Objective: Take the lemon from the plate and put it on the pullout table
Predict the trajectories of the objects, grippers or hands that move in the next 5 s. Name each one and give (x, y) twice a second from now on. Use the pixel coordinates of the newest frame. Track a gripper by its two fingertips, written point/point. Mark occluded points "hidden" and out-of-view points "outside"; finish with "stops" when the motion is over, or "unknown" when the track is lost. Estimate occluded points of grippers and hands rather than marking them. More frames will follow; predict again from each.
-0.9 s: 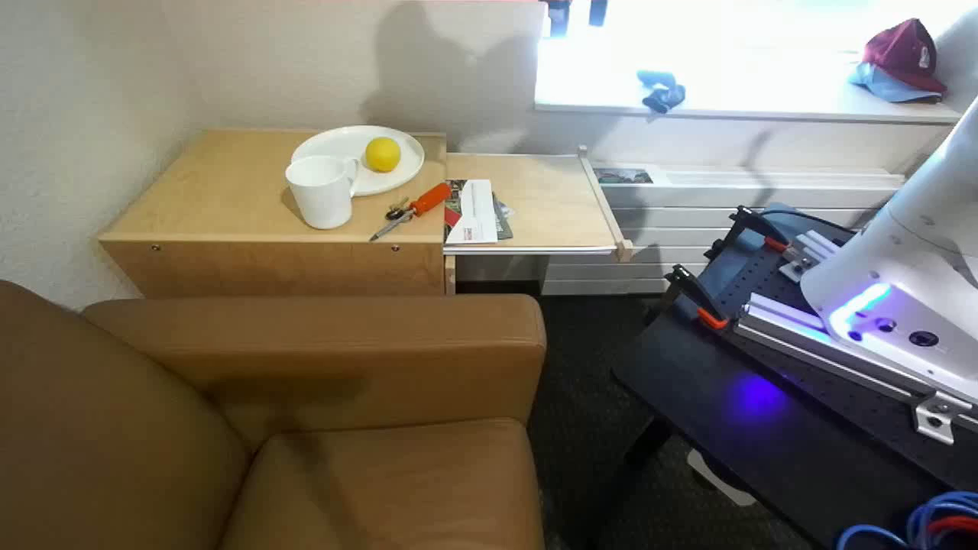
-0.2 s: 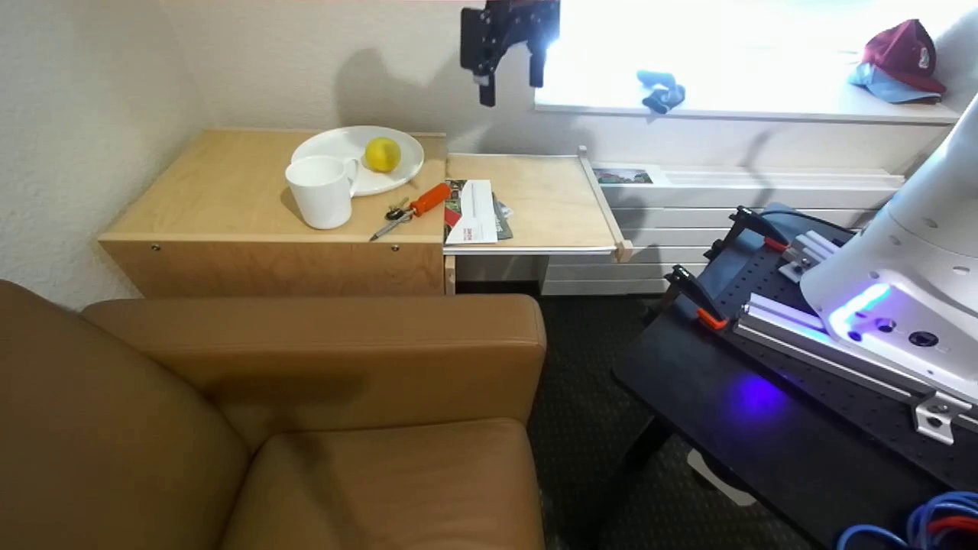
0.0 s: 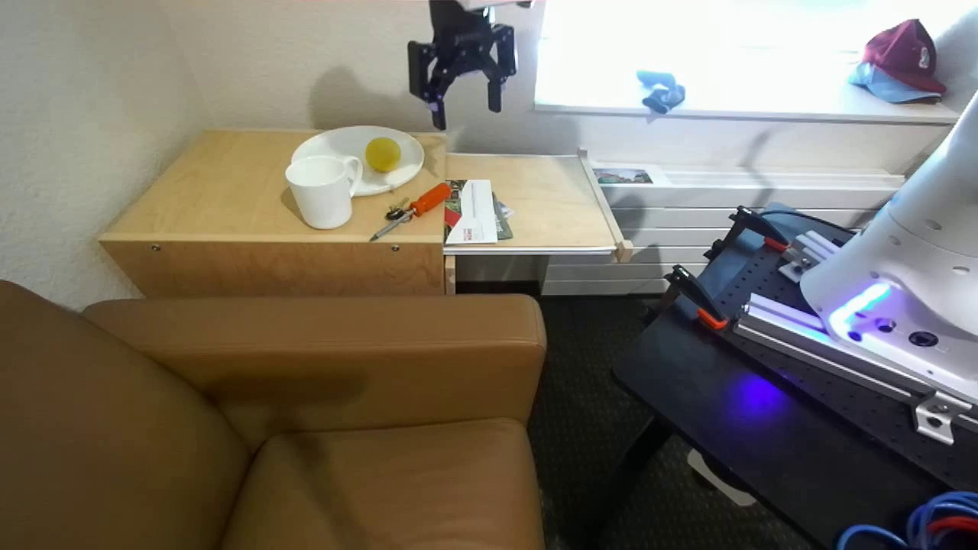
gripper: (492, 109)/(444, 125) (443, 124)/(391, 138) (439, 142)/(389, 146) (418, 140)/(371, 134) (402, 149)/(362, 134) (414, 153)/(380, 136) (403, 152)/(372, 130) (402, 157)/(372, 135) (399, 161)/(369, 139) (392, 160)/(370, 145) (396, 149)/(376, 133)

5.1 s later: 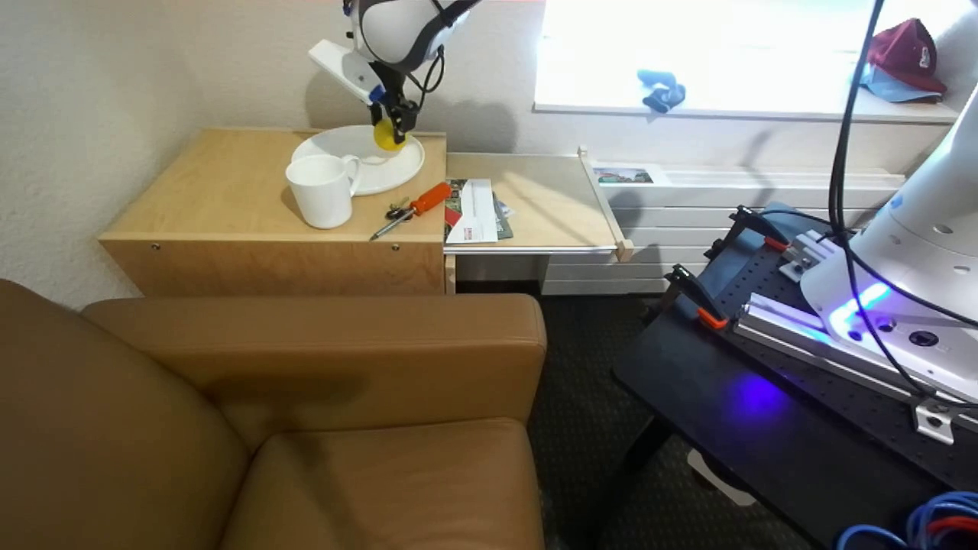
yellow lemon: (390, 134) (414, 96) (483, 93) (555, 92) (592, 105) (600, 129) (602, 155) (565, 197) (545, 211) stops
gripper: (398, 142)/(377, 127) (423, 99)/(400, 85) (473, 98)/(445, 88) (572, 92)/(541, 87) (611, 86)/(580, 81) (621, 102)/(589, 99) (621, 154)/(586, 154) (567, 214)/(538, 208) (555, 212)/(532, 200) (560, 202)/(527, 185) (581, 141)/(540, 125)

